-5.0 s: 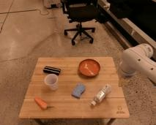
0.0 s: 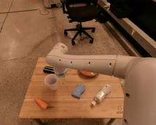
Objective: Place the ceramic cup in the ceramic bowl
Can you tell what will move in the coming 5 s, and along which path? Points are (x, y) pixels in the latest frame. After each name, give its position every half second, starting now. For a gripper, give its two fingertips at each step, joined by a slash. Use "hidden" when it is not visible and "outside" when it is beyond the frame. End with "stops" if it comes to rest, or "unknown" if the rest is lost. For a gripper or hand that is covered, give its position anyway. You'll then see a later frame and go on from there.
robot's right gripper: (63, 86)/(60, 74) (60, 87)/(57, 74) (60, 88)/(57, 76) (60, 89)/(57, 77) (60, 89)/(57, 78) (60, 89)/(56, 75) (58, 90)/(53, 76) (53, 94)/(48, 78) (53, 100)/(47, 85) (55, 102)/(49, 87) (54, 99)/(50, 88)

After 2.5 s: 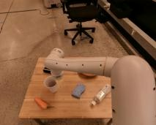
translucent white cup: (51, 84) (51, 84) (51, 84) (51, 84) (51, 84) (51, 84) (51, 84) (51, 84) (51, 85) (52, 84) (55, 83)
robot's right gripper: (60, 89)/(56, 75) (58, 90)/(53, 76) (53, 94)/(48, 78) (53, 100)/(47, 85) (55, 102)/(49, 87) (54, 99)/(50, 88) (55, 98)/(51, 87) (54, 96)/(51, 86) (54, 94)/(51, 88) (56, 91)/(54, 84) (57, 89)/(55, 83)

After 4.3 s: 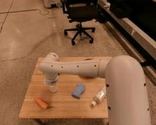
translucent white cup: (51, 84) (54, 84) (56, 82) (58, 80) (60, 76) (62, 73) (66, 70) (71, 67) (76, 64) (80, 63) (82, 63)
robot's right gripper: (54, 93)/(52, 87) (56, 90)/(54, 84) (58, 87)/(56, 81) (59, 83)/(58, 80) (61, 79)/(60, 77) (63, 76)/(63, 73) (66, 73)/(66, 70) (71, 70)/(70, 67) (77, 67)/(76, 65) (80, 67)/(80, 64) (82, 67)/(82, 65)

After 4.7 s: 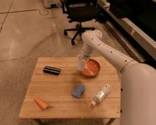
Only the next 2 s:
translucent white cup: (82, 63) (83, 63) (84, 64) (85, 64) (85, 65)
robot's right gripper: (81, 67)/(81, 65) (83, 67)/(83, 65) (84, 68)/(84, 65) (84, 69)/(84, 64) (84, 69)/(84, 64)

